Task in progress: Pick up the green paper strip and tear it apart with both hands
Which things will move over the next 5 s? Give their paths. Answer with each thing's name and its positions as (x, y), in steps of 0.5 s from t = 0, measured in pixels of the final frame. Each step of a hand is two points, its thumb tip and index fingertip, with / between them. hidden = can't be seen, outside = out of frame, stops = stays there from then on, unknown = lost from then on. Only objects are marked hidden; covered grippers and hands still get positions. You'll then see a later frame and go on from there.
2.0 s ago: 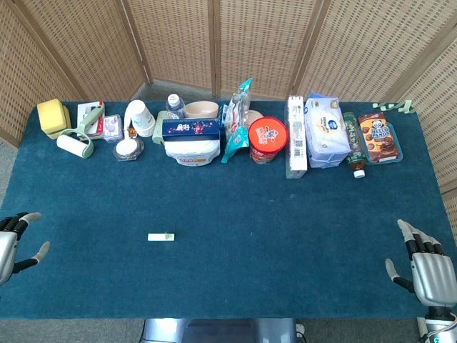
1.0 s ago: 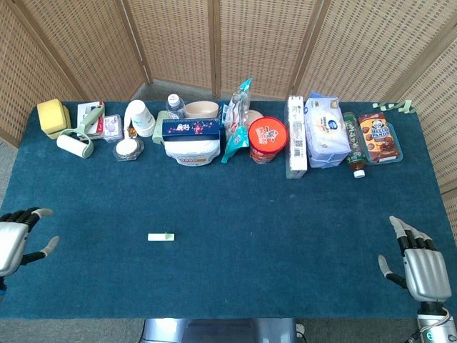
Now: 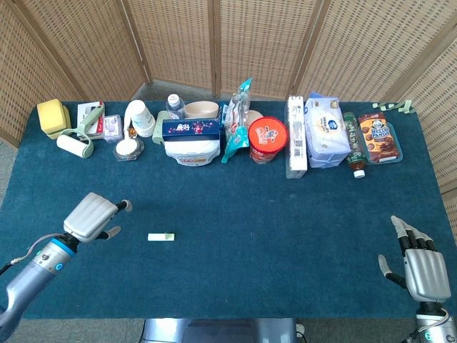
pale green paper strip pad: (161, 237) (161, 237) (161, 237) (161, 236) (161, 236) (162, 235) (163, 233) (162, 234) (162, 231) (164, 218) (173, 211)
single pale green paper strip: (161, 237) (161, 237) (161, 237) (161, 236) (161, 236) (162, 235) (163, 233) (162, 234) (162, 231) (164, 218) (173, 211)
left robot hand: (119, 229)/(129, 209) (135, 236)/(142, 220) (146, 241)/(151, 227) (153, 243)/(156, 231) (153, 239)/(156, 229) (155, 239)/(157, 229) (157, 239)/(157, 228) (156, 239)/(157, 229) (156, 232)/(157, 224) (158, 218)/(160, 210) (166, 211)/(168, 203)
right robot hand: (381, 256)/(393, 217) (377, 256)/(389, 218) (376, 257)/(388, 219) (379, 260)/(392, 221) (381, 261)/(394, 222) (382, 261)/(397, 222) (384, 261)/(398, 223) (386, 262)/(402, 223) (380, 256)/(395, 218) (361, 242)/(374, 202) (340, 228)/(348, 192)

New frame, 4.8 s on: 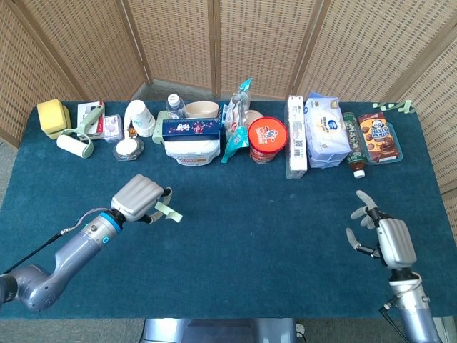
pale green paper strip pad: (169, 212) (179, 210) (189, 209) (199, 210) (205, 210) (210, 212) (214, 215) (215, 216) (218, 218) (221, 219) (223, 219)
single pale green paper strip: (169, 212) (179, 210) (189, 209) (199, 210) (205, 210) (210, 212) (214, 215) (215, 216) (218, 218) (221, 219) (223, 219)
left robot hand: (162, 212)/(164, 204) (172, 209)/(175, 202) (183, 207)/(187, 200) (193, 209)/(197, 201) (199, 208)/(203, 200) (204, 210)/(208, 202) (207, 213)/(211, 205) (209, 214)/(214, 206) (212, 216)/(216, 208) (215, 216)/(219, 209) (217, 216)/(221, 209)
right robot hand: (348, 229)/(358, 192) (327, 226)/(334, 193) (309, 223)/(314, 191) (299, 225)/(307, 186) (288, 230)/(291, 195) (272, 236)/(272, 202) (259, 236)/(256, 207) (254, 234)/(248, 213) (245, 235)/(238, 214) (238, 238)/(230, 217) (232, 241)/(221, 221)

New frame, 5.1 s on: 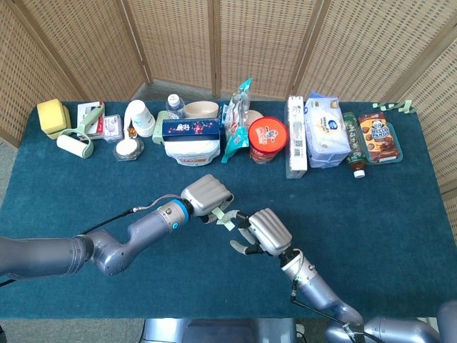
pale green paper strip pad: (223, 219) (223, 221) (222, 223) (224, 221) (225, 221) (224, 222) (225, 224) (224, 225) (223, 225) (218, 221) (210, 217)
single pale green paper strip: (223, 219) (223, 221) (222, 223) (224, 221) (225, 221) (224, 222) (225, 224) (225, 225) (225, 227) (226, 225) (240, 227)
left robot hand: (217, 216)/(221, 209) (217, 218)/(221, 211) (217, 220)/(221, 213) (219, 219)/(223, 211) (219, 218)/(223, 211) (218, 219)/(223, 212) (218, 221)/(223, 214) (218, 221)/(222, 214) (216, 222)/(221, 214) (212, 219)/(216, 212) (204, 216)/(206, 209)
right robot hand: (231, 242)/(218, 222) (234, 241)/(222, 222) (236, 239)/(227, 218) (232, 241)/(221, 220) (230, 243)/(220, 221) (232, 241)/(226, 224) (233, 237)/(229, 227) (233, 237)/(231, 229) (233, 237)/(233, 231) (237, 234)/(236, 229) (244, 232)/(244, 227)

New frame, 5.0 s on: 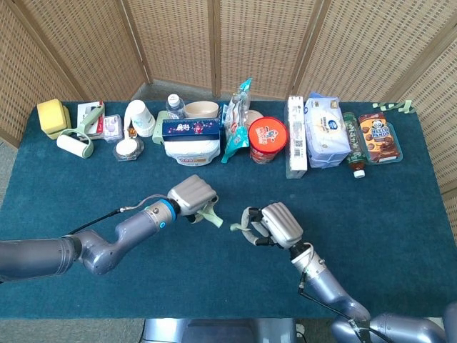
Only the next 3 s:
pale green paper strip pad: (210, 217) (203, 213) (202, 211) (204, 210) (196, 194) stops
single pale green paper strip: (240, 227) (262, 224) (273, 235) stops
left robot hand: (204, 216)/(206, 209) (195, 214)/(195, 207) (194, 214)/(194, 207) (199, 208)/(197, 203) (197, 208)/(200, 187) (133, 211)/(132, 187) (71, 231)/(64, 205)
right robot hand: (244, 232)/(244, 227) (269, 226)/(267, 216) (296, 224)/(289, 191) (302, 221)/(299, 184) (308, 218)/(306, 180) (328, 217)/(327, 181) (352, 220)/(352, 186)

